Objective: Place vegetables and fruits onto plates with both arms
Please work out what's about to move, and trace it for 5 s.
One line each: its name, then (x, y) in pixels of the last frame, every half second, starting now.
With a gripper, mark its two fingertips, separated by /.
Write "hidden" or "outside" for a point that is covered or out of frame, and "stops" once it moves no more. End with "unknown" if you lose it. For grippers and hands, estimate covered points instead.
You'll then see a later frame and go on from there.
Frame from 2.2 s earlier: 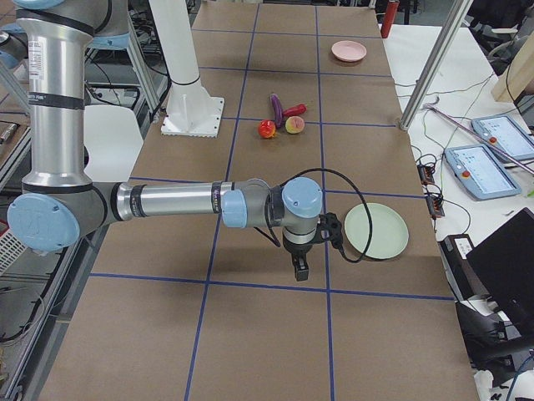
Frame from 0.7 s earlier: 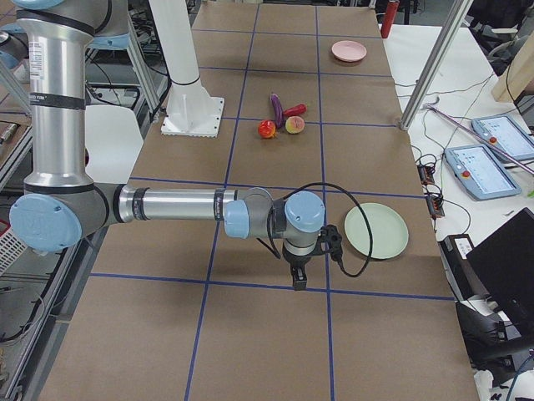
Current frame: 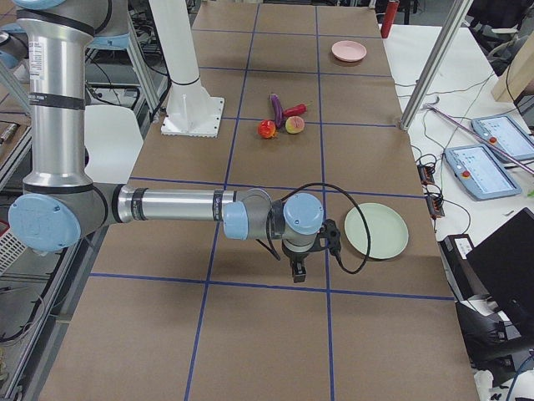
robot's left gripper: outside (283, 10)/(286, 13) (284, 33)/(290, 37) (277, 61)/(288, 65) (267, 80)/(282, 84) (267, 90)/(283, 93) (263, 98)/(279, 101) (265, 102)/(280, 106) (270, 101)/(284, 104) (270, 102)/(285, 105) (273, 104)/(283, 106)
robot's right gripper: (291, 245)/(296, 274) (298, 221)/(302, 248) (299, 184)/(299, 208) (302, 148)/(298, 169) (300, 123)/(293, 140) (304, 114)/(298, 130) stops

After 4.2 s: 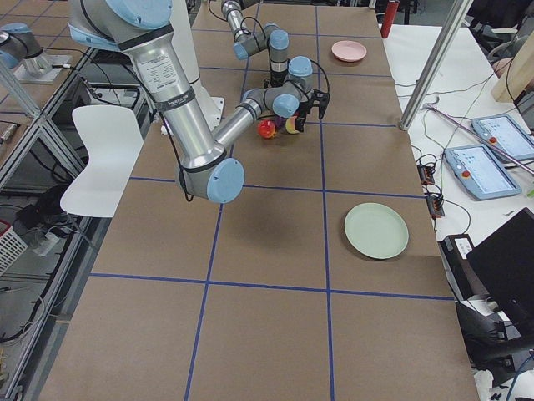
purple eggplant: (279, 111) hidden hidden (291, 86) (294, 83) (299, 78) (303, 73) (308, 66) (320, 56) (330, 49) (339, 43)
yellow-pink peach: (295, 124) (295, 124) (295, 124) (295, 124) (295, 124) (295, 124) (295, 124) (294, 123) (307, 118) (329, 135) (352, 154)
robot's left gripper: (270, 101)/(285, 104) (271, 103)/(284, 106) (276, 102)/(282, 103) (284, 88)/(290, 90) (302, 72)/(308, 74) (307, 68)/(313, 70) (309, 67)/(314, 69) (315, 61)/(320, 63) (330, 52)/(333, 55) (340, 43)/(342, 47) (350, 41)/(351, 45)
robot's right gripper: (307, 114)/(301, 131) (308, 115)/(301, 131) (305, 115)/(299, 131) (297, 115)/(290, 130) (294, 115)/(286, 130) (298, 114)/(290, 128) (298, 117)/(290, 131) (297, 118)/(289, 131) (309, 111)/(301, 124) (336, 115)/(328, 129) (353, 138)/(347, 153)

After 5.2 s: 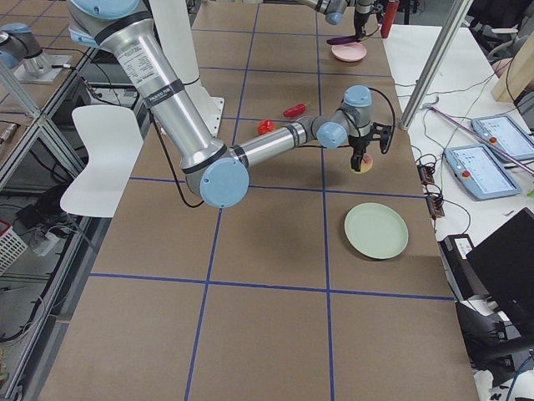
purple eggplant: (344, 40) (347, 44) (351, 48) stops
red chili pepper: (295, 110) (295, 110) (295, 110) (295, 110) (295, 110) (295, 110) (295, 110) hidden hidden hidden (328, 72)
yellow-pink peach: (362, 163) (366, 186) (370, 210) (372, 228) (371, 231) (370, 235) stops
robot's left gripper: (354, 39)/(355, 43) (358, 39)/(359, 43) (360, 34)/(364, 45) (367, 35)/(374, 44) (346, 51)/(358, 56) (315, 79)/(330, 83) (293, 98)/(308, 104) (287, 107)/(301, 113) (285, 111)/(296, 117) (289, 113)/(293, 115) (308, 91)/(312, 93)
robot's right gripper: (362, 154)/(357, 169) (368, 182)/(366, 199) (370, 204)/(368, 221) (372, 218)/(370, 235) (375, 215)/(372, 234) (372, 184)/(371, 204) (348, 149)/(343, 169) (331, 131)/(324, 150) (322, 127)/(315, 146) (304, 115)/(296, 133) (282, 111)/(275, 127)

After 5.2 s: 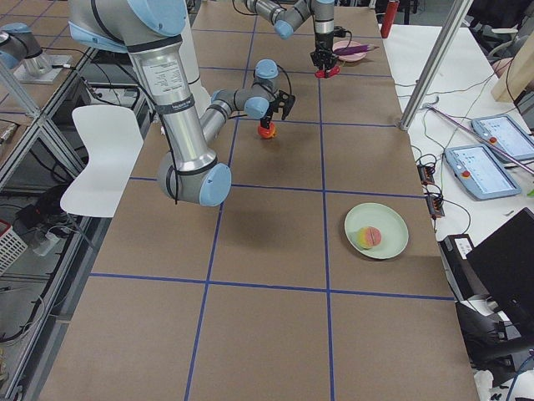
red chili pepper: (328, 72) (335, 64) (346, 56) (355, 49) (360, 45) (361, 41) (359, 41) (357, 40) (355, 40) (351, 43) (347, 45)
red pomegranate: (266, 129) (266, 129) (266, 129) (266, 129) (266, 129) (277, 121) (301, 128) (326, 137) (351, 145) (365, 169) (376, 191)
robot's left gripper: (319, 79)/(324, 80) (328, 69)/(333, 70) (337, 62)/(342, 64) (348, 55)/(352, 56) (353, 50)/(356, 52) (354, 46)/(357, 48) (355, 43)/(357, 46) (353, 43)/(355, 47) (349, 42)/(350, 45) (345, 40)/(349, 47) (350, 37)/(356, 47)
robot's right gripper: (276, 112)/(268, 128) (272, 116)/(264, 131) (268, 118)/(261, 133) (268, 120)/(261, 134) (269, 121)/(262, 133) (278, 114)/(271, 126) (312, 115)/(305, 128) (335, 128)/(327, 141) (353, 137)/(346, 150) (367, 157)/(361, 170) (377, 192)/(373, 206)

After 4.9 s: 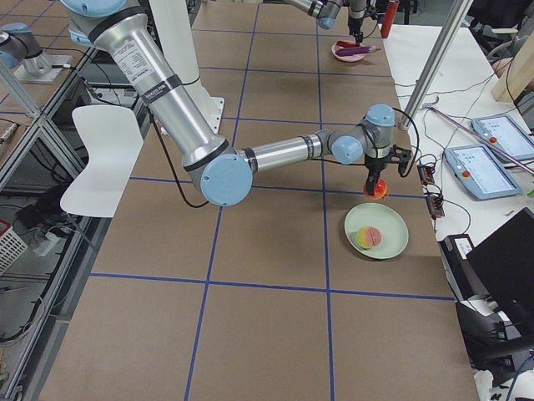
red pomegranate: (375, 189) (377, 198) (378, 208) (379, 218) stops
robot's left gripper: (349, 37)/(355, 47) (351, 37)/(357, 47) (352, 39)/(359, 49) (338, 36)/(343, 44) (321, 18)/(321, 25) (307, 3)/(306, 9) outside/(300, 4) outside/(296, 3) outside/(292, 1) stops
robot's right gripper: (376, 185)/(372, 200) (379, 202)/(375, 217) (381, 201)/(378, 219) (379, 195)/(378, 216) (368, 214)/(369, 240) (345, 225)/(346, 253) (330, 231)/(335, 259) (314, 227)/(318, 255) (308, 231)/(312, 258) (304, 234)/(306, 261) (302, 233)/(305, 260)

